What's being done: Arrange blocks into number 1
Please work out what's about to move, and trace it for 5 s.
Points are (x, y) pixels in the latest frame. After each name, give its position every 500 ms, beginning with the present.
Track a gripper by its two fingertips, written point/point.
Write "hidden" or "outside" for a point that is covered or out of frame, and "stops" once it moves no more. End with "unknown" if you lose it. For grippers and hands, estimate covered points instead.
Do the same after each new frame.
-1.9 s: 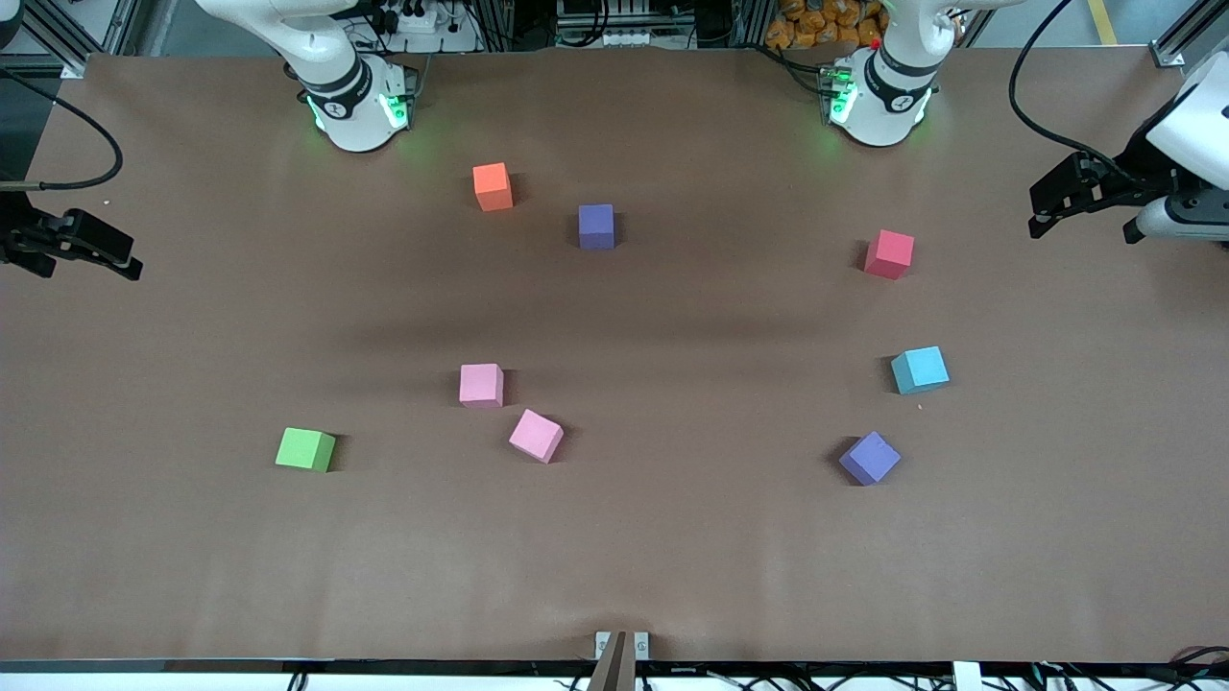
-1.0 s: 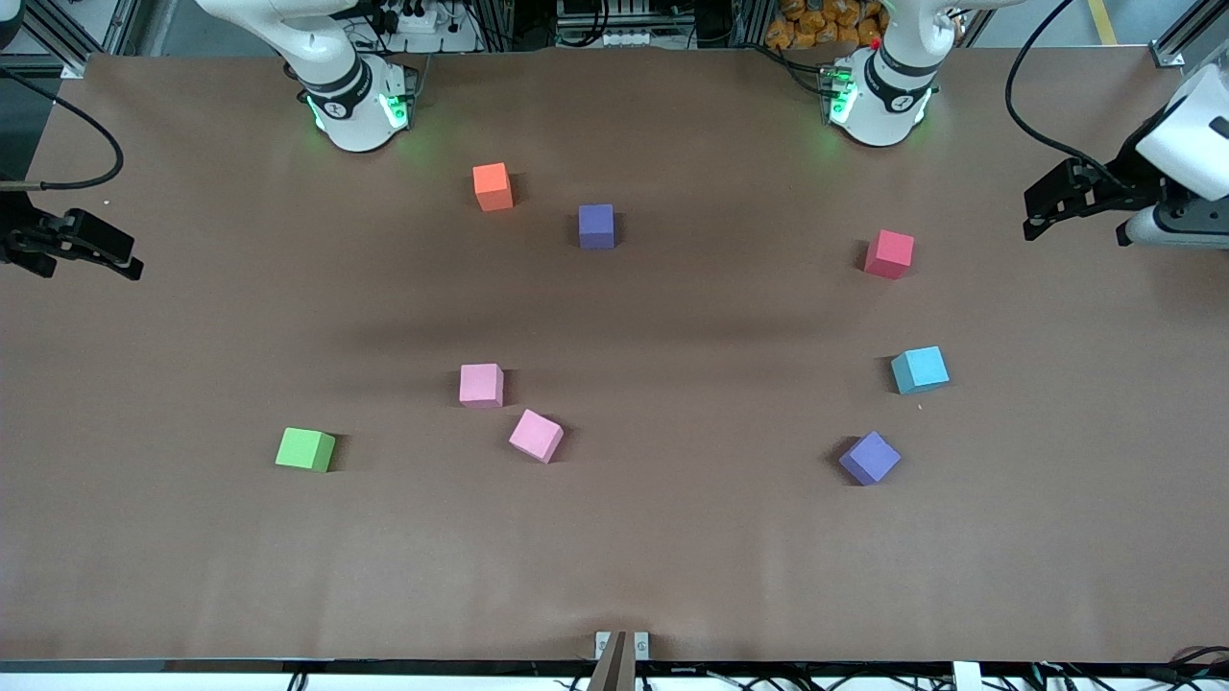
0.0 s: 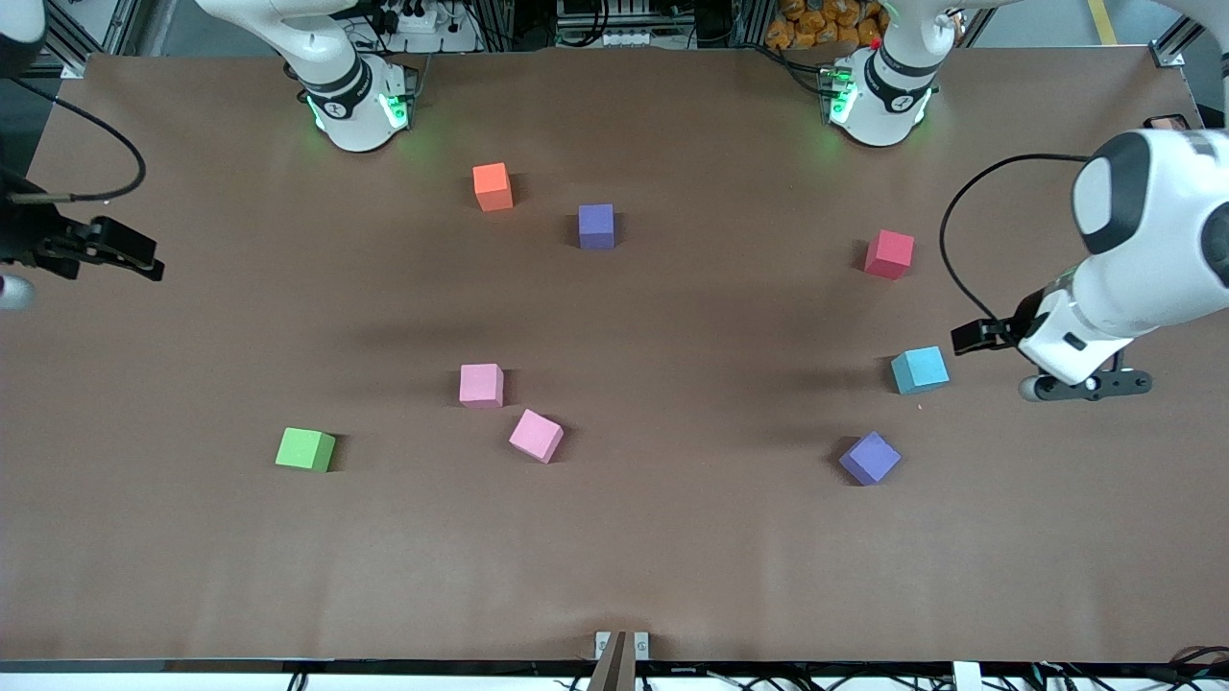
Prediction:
green cube: (305, 449) (305, 449) (305, 449) (305, 449) (305, 449) (305, 449) (305, 449) (295, 458) (288, 441) (294, 407) (325, 385)
robot's left gripper: (958, 350)/(1021, 346) (922, 359)/(981, 355) (906, 362)/(963, 359) (854, 358)/(911, 350) (709, 303)/(764, 293) (594, 240)/(643, 233) (557, 205)/(604, 202) (572, 196)/(621, 191) (579, 213)/(627, 205) (572, 225)/(619, 219) (576, 232)/(613, 227)
robot's right gripper: (81, 272)/(159, 274) (160, 347)/(229, 346) (211, 418)/(274, 424) (239, 446)/(293, 456) (256, 443)/(307, 453) (271, 443)/(321, 452) (283, 445)/(324, 453) (287, 454)/(317, 460) (261, 447)/(293, 453) (282, 398)/(314, 405) (313, 382)/(343, 392)

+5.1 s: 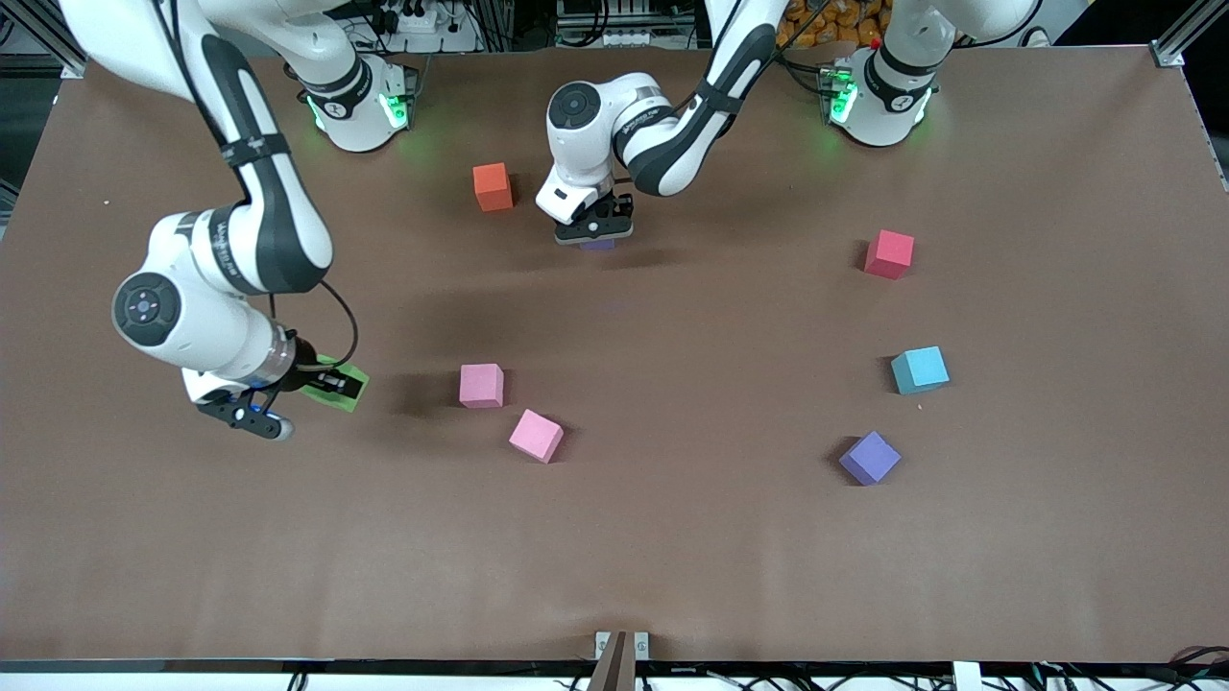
green cube: (334, 382) (352, 380) (369, 378) (392, 372) (434, 351) (495, 311) (553, 274) (575, 267) (589, 259) stops
robot's left gripper: (579, 233)/(610, 229) (577, 235)/(607, 233) (571, 238)/(602, 236) (561, 237)/(608, 234) (586, 264)/(635, 254) (693, 364)/(738, 337) (822, 429)/(865, 397) (881, 447)/(921, 414) (868, 476)/(904, 439) (857, 475)/(893, 439) (859, 472)/(890, 442)
robot's right gripper: (322, 379)/(352, 390) (349, 367)/(377, 382) (373, 366)/(399, 383) (379, 365)/(406, 382) (416, 347)/(446, 359) (491, 300)/(524, 305) (543, 269)/(575, 271) (569, 275)/(599, 277) (581, 263)/(610, 265) (581, 255)/(610, 258) (573, 255)/(602, 258)

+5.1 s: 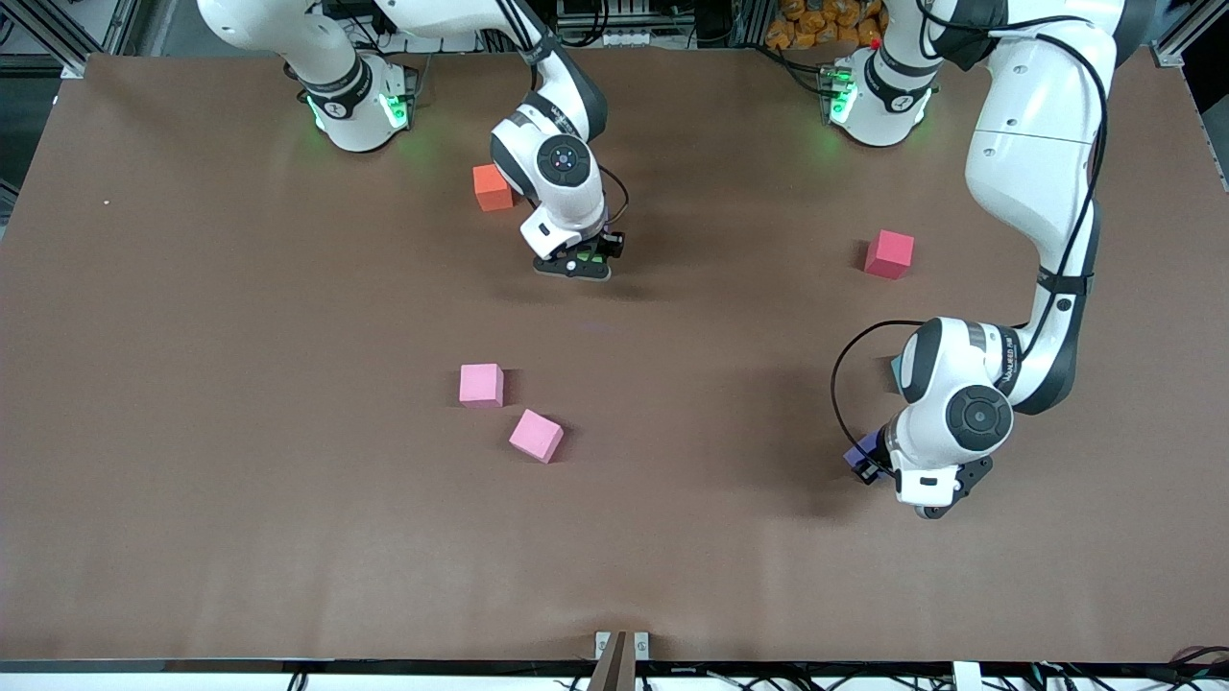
purple cube: (872, 457) (853, 436) hidden hidden (611, 330) (602, 316) (593, 300) (590, 295) stops
pink cube: (482, 386) (482, 386) (482, 386) (482, 386) (482, 386) (482, 386) (481, 387) (473, 390) (452, 383) (442, 364) (452, 347)
robot's left gripper: (861, 469)/(886, 445) (837, 444)/(863, 424) (762, 410)/(789, 396) (652, 352)/(681, 342) (599, 332)/(628, 326) (574, 304)/(603, 302) (577, 298)/(605, 295) (574, 293)/(602, 291) stops
robot's right gripper: (572, 254)/(602, 258) (566, 252)/(612, 257) (491, 316)/(541, 323) (449, 373)/(500, 378) (454, 391)/(503, 397) (454, 391)/(501, 395) (463, 391)/(498, 393) (456, 395)/(491, 398) (429, 381)/(466, 384) (425, 367)/(461, 372) (432, 347)/(467, 354)

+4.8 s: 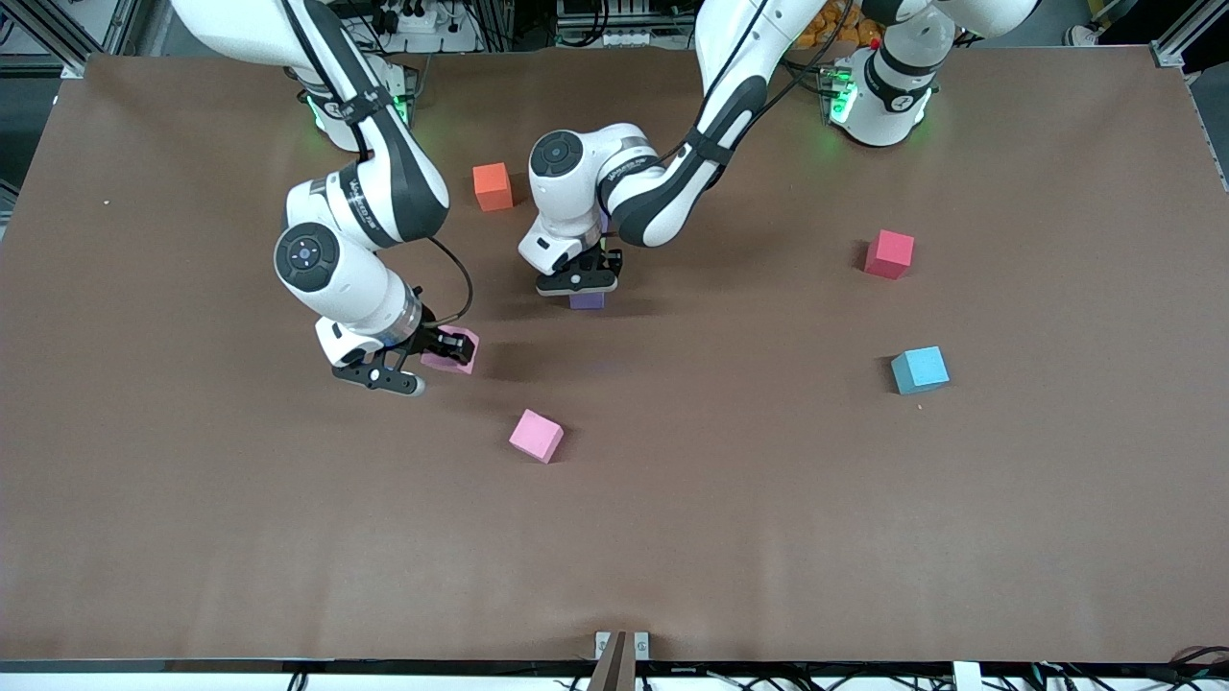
pink cube: (449, 349) (456, 341) (465, 336) (471, 334) (478, 330) (545, 320) (562, 334) (578, 328) stops
robot's left gripper: (570, 287)/(598, 285) (567, 287)/(595, 285) (555, 285)/(602, 282) (549, 290)/(598, 286) (609, 338)/(661, 323) (742, 400)/(790, 374) (867, 389)/(917, 367) (893, 374)/(942, 354) (911, 379)/(960, 363) (905, 382)/(954, 367) (897, 376)/(945, 362)
robot's right gripper: (429, 352)/(464, 360) (437, 340)/(472, 348) (445, 336)/(480, 344) (450, 334)/(484, 342) (459, 330)/(494, 337) (527, 318)/(562, 322) (543, 336)/(579, 337) (559, 328)/(593, 328) (561, 326)/(596, 327) (560, 322)/(602, 324) (540, 329)/(591, 334)

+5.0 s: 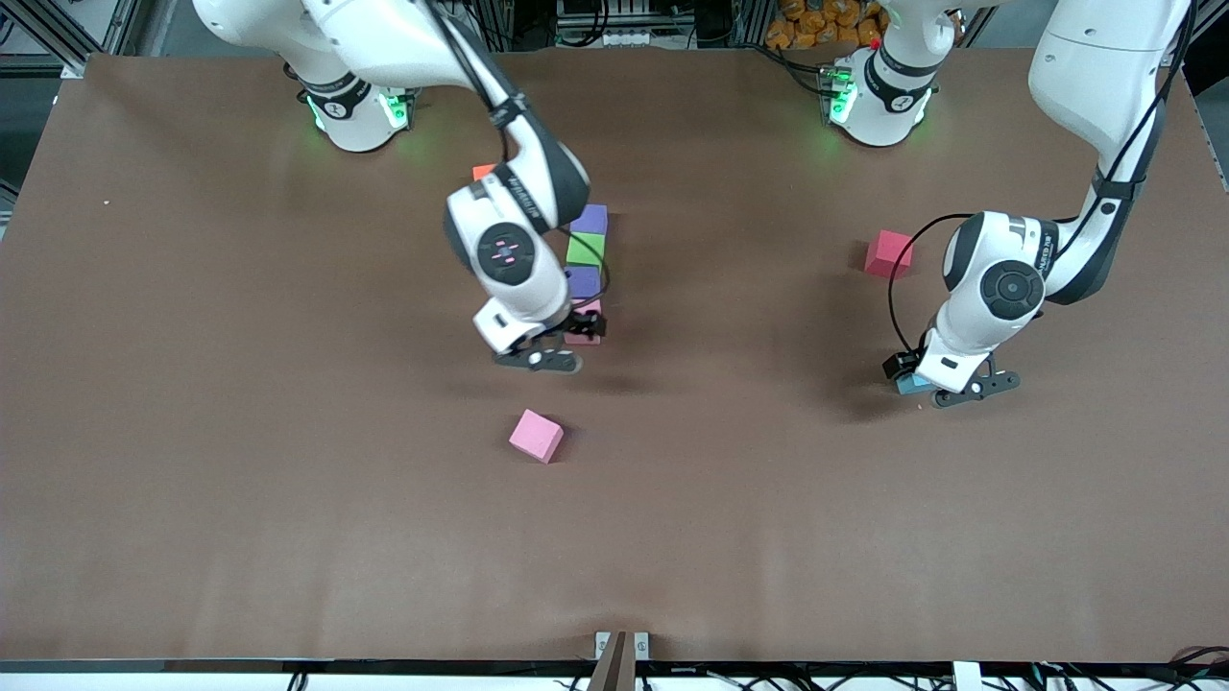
light blue cube: (920, 370) (911, 369) (850, 343) (731, 278) (635, 163) (598, 125) (593, 145) (591, 169) (590, 188) (590, 193) (588, 198)
robot's left gripper: (896, 376)/(945, 362) (912, 375)/(944, 369) (833, 357)/(862, 350) (701, 280)/(730, 271) (609, 159)/(637, 150) (582, 110)/(609, 108) (580, 143)/(607, 142) (576, 172)/(603, 172) (575, 183)/(601, 183) (576, 193)/(603, 193) (576, 200)/(603, 199)
robot's right gripper: (536, 331)/(587, 336) (457, 376)/(508, 393) (357, 381)/(417, 393) (186, 331)/(255, 336) (125, 296)/(200, 301) (117, 294)/(192, 299) (118, 295)/(193, 300) (116, 300)/(192, 305) (111, 294)/(187, 299) stops

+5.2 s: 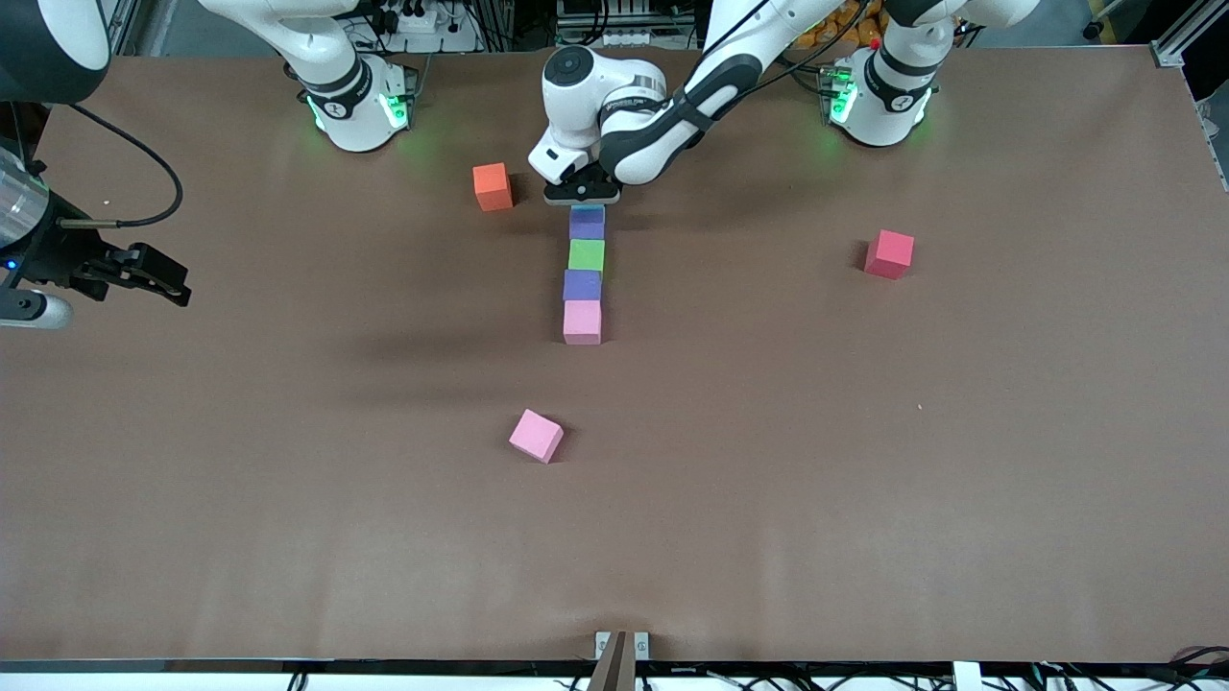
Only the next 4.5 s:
robot's left gripper: (574, 201)/(601, 200) (568, 200)/(606, 199) (567, 199)/(612, 197) (558, 196)/(605, 189) (606, 274)/(656, 255) (724, 361)/(778, 333) (846, 401)/(903, 372) (910, 386)/(973, 361) (940, 360)/(1007, 344) (956, 307)/(1024, 293)
robot's right gripper: (108, 294)/(185, 299) (107, 294)/(183, 299) (107, 294)/(183, 299) (89, 272)/(167, 278) (54, 259)/(135, 266) stops

